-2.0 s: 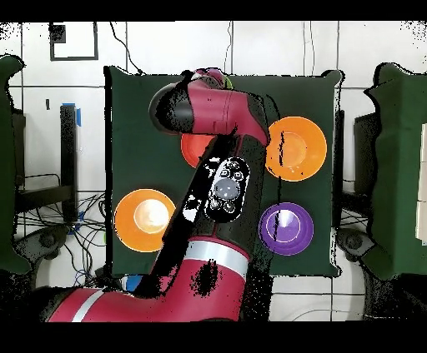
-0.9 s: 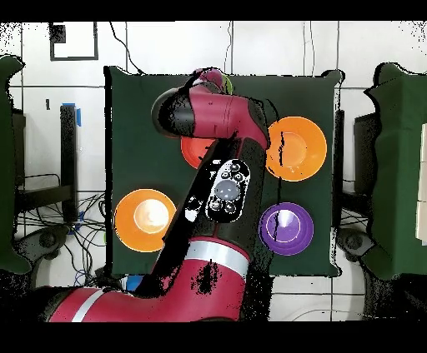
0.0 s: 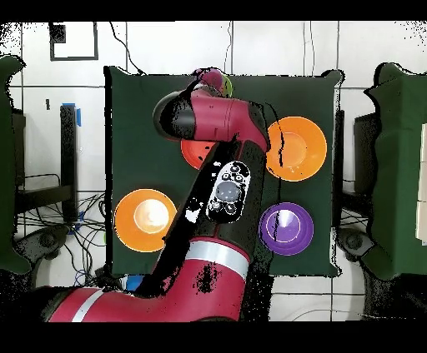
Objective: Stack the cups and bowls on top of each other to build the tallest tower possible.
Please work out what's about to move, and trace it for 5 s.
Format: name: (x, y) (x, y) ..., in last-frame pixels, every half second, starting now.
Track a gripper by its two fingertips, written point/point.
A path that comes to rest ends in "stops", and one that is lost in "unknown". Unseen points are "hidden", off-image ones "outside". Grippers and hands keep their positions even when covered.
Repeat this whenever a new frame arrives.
small purple cup: (208, 82) (208, 83) (208, 87) (207, 95) (206, 95) (209, 92) stops
gripper: (215, 87)/(226, 96) (215, 90)/(227, 99) (216, 96)/(227, 106) (217, 103)/(228, 112) (216, 102)/(227, 111) (215, 96)/(227, 107) (214, 91)/(226, 102) (212, 92)/(224, 102) (218, 88)/(230, 98) (217, 83)/(229, 94) (216, 83)/(228, 93)

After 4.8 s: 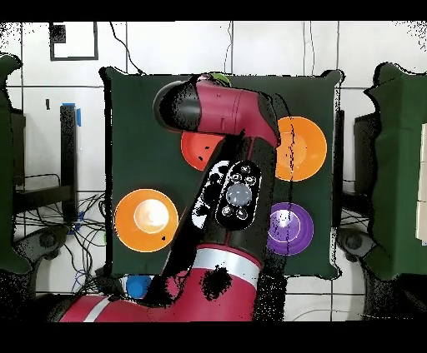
gripper: (217, 84)/(228, 94) (216, 84)/(228, 93) (216, 85)/(227, 95) (216, 88)/(227, 97) (218, 87)/(230, 97) (230, 79)/(241, 89) (233, 76)/(243, 86) (227, 82)/(238, 92) (223, 83)/(235, 94) (224, 79)/(235, 90) (224, 77)/(235, 88)

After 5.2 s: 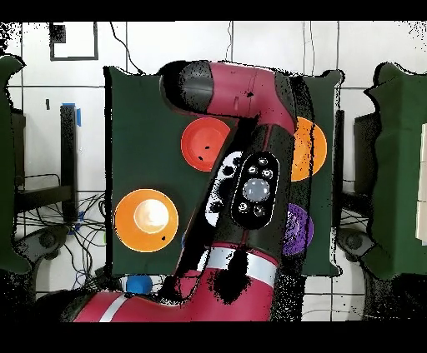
gripper: (224, 76)/(236, 87) (222, 77)/(233, 88) (218, 82)/(230, 93) (214, 88)/(226, 99) (211, 91)/(222, 102) (208, 91)/(219, 102) (206, 92)/(217, 102) (206, 92)/(217, 103) (206, 93)/(217, 103) (206, 96)/(217, 106) (206, 103)/(217, 113)

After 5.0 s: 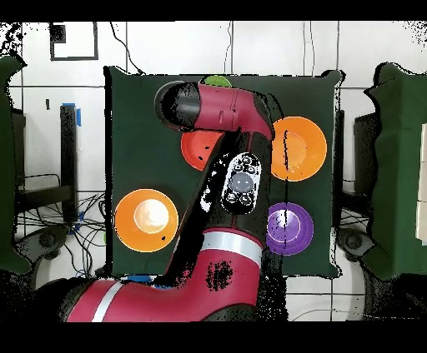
gripper: (206, 103)/(217, 113) (206, 105)/(217, 114) (206, 103)/(217, 113) (206, 104)/(217, 113) (206, 99)/(217, 108) (207, 98)/(217, 107) (207, 98)/(217, 107) (208, 96)/(218, 106) (210, 84)/(220, 94) (217, 77)/(228, 87) (218, 77)/(229, 87)

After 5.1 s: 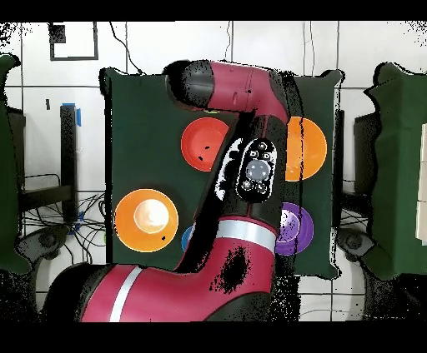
gripper: (218, 77)/(229, 87) (217, 77)/(228, 88) (218, 79)/(229, 89) (218, 79)/(229, 89) (218, 79)/(229, 89) (218, 79)/(229, 89) (218, 79)/(229, 89) (218, 79)/(229, 89) (218, 79)/(229, 89) (221, 82)/(226, 87) (224, 86)/(224, 86)

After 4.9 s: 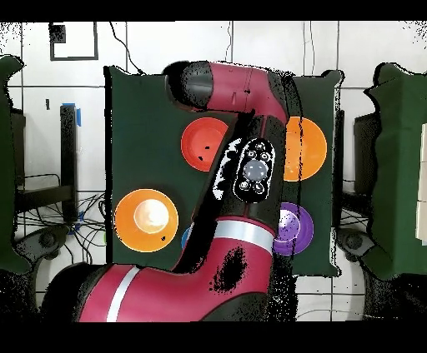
gripper: (224, 85)/(224, 85) (224, 86)/(224, 86) (224, 86)/(224, 86) (223, 86)/(223, 86) (220, 87)/(220, 87) (220, 82)/(220, 82) (218, 77)/(218, 77) (215, 78)/(215, 78) (215, 79)/(215, 79) (216, 76)/(216, 76) (216, 73)/(216, 73)

